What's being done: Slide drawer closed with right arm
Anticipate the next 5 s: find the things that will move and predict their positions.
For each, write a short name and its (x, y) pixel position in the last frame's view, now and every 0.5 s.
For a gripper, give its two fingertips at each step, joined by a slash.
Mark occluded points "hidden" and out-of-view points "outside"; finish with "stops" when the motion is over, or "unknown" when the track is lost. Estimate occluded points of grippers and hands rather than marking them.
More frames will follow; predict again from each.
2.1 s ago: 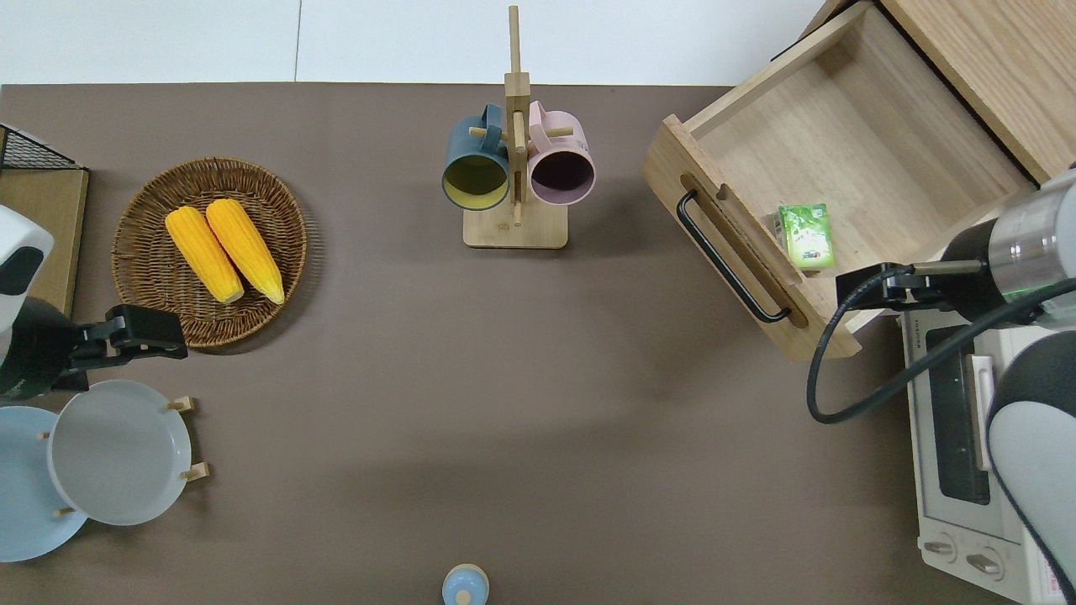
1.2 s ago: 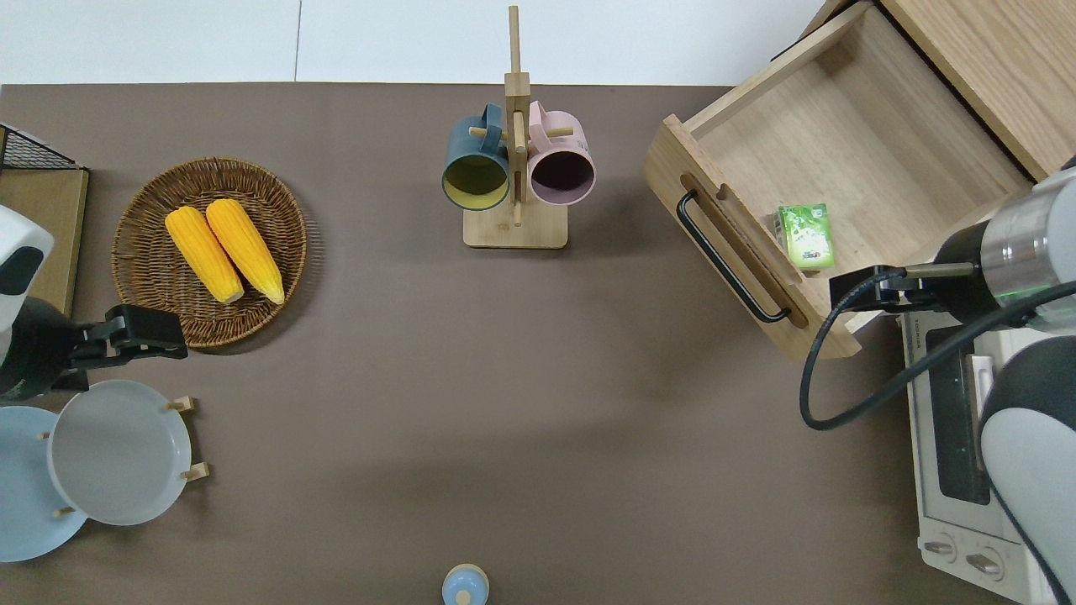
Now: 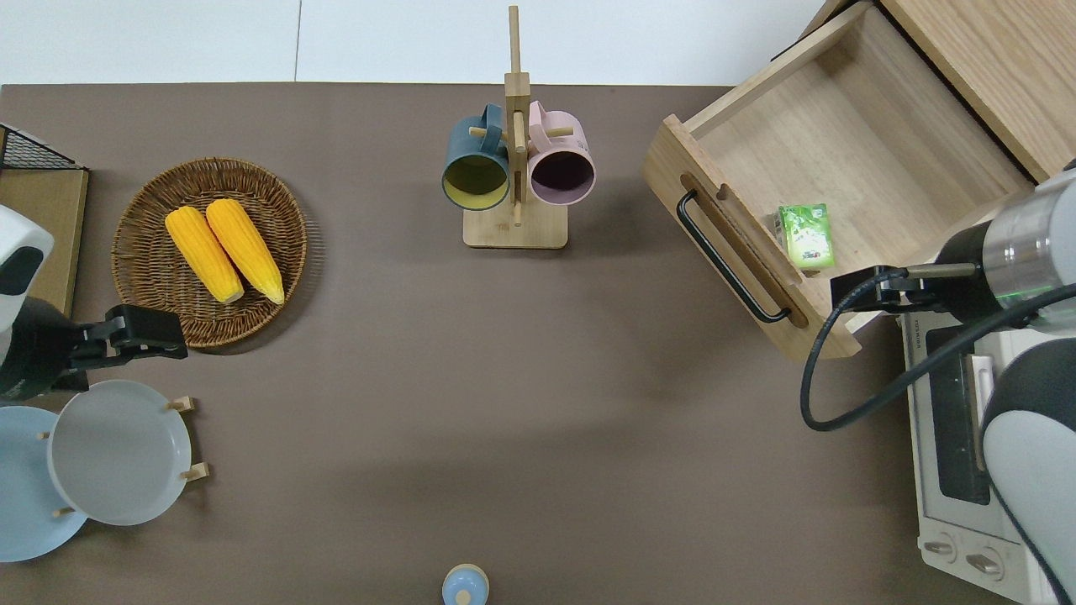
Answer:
robot's right gripper: (938, 300)/(844, 301) (944, 301)/(848, 302) (939, 304)/(843, 302) (900, 314)/(857, 312) (824, 342)/(823, 341) (750, 392)/(749, 391) (660, 410)/(660, 410) (659, 381)/(658, 380) (653, 356)/(652, 355) (671, 313)/(671, 313) (686, 295)/(686, 294)

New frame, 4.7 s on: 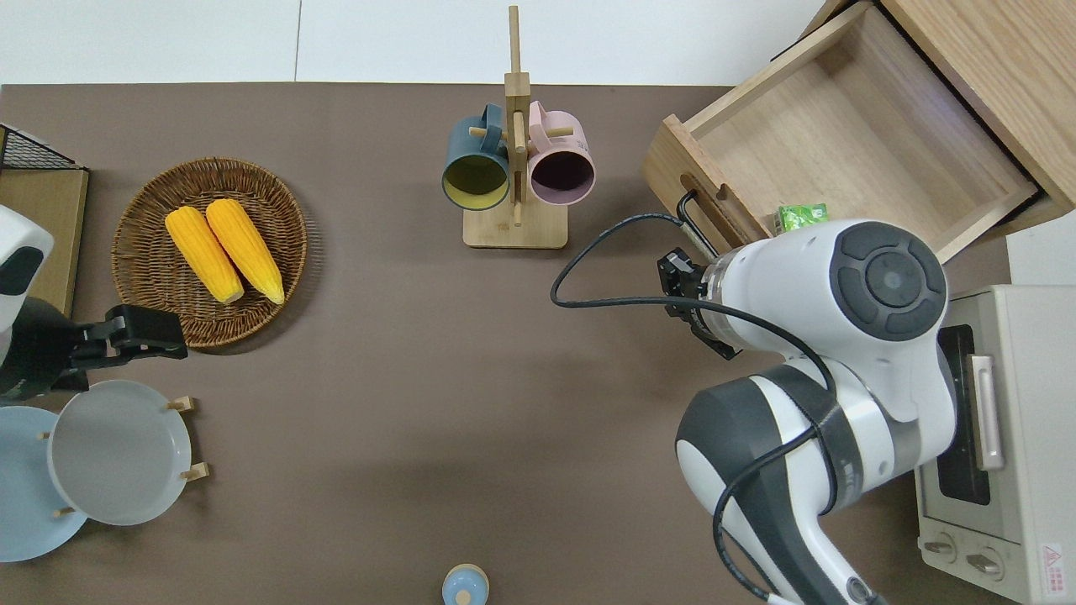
wooden drawer with black handle: (831, 178) (831, 178) (863, 155) (898, 131) (932, 107) (959, 88) (987, 70) (1009, 55) stops
robot's right gripper: (677, 305)/(677, 305) (687, 285)/(686, 285) (702, 255)/(702, 255) (734, 232)/(734, 231) (791, 214)/(790, 213) (848, 191)/(848, 191) (875, 174)/(875, 174) (882, 173)/(882, 172) (885, 173)/(884, 172) (882, 195)/(869, 183) (889, 253)/(822, 218)

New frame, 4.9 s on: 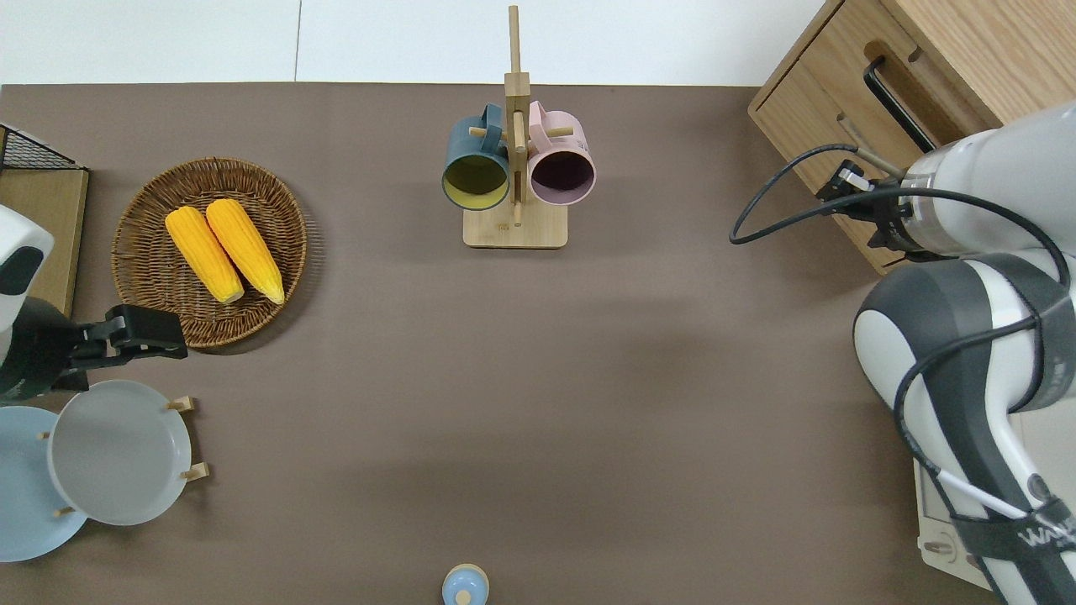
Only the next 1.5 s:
robot's right gripper: (877, 236)/(832, 207) (909, 287)/(824, 263) (968, 343)/(872, 344) (1002, 377)/(906, 387)

